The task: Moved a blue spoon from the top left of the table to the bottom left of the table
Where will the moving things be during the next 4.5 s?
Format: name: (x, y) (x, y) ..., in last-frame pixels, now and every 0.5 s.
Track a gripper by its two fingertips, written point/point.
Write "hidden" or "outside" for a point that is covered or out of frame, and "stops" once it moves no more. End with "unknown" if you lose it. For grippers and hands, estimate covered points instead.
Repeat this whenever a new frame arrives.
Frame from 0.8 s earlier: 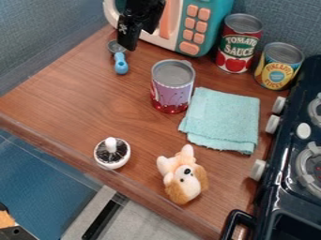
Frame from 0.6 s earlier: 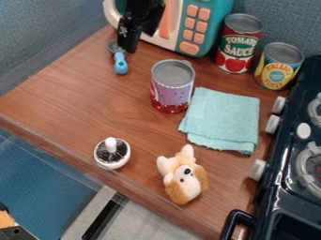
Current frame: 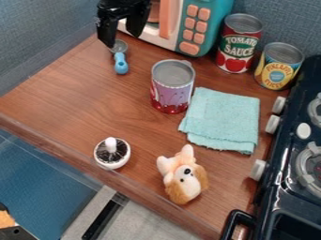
blue spoon with gray bowl: (118, 56) (118, 56) (118, 56) (121, 56) (126, 55) (123, 48) (109, 39) (86, 52) (63, 78) (44, 100)
black robot gripper: (110, 47)/(136, 37) (105, 51)/(137, 50) (108, 62)/(141, 64) (114, 68)/(143, 71) (121, 71)/(141, 73) (117, 67)/(134, 67) (102, 59)/(121, 58) (86, 73)/(105, 68) (72, 100)/(90, 92) (62, 121)/(78, 111)

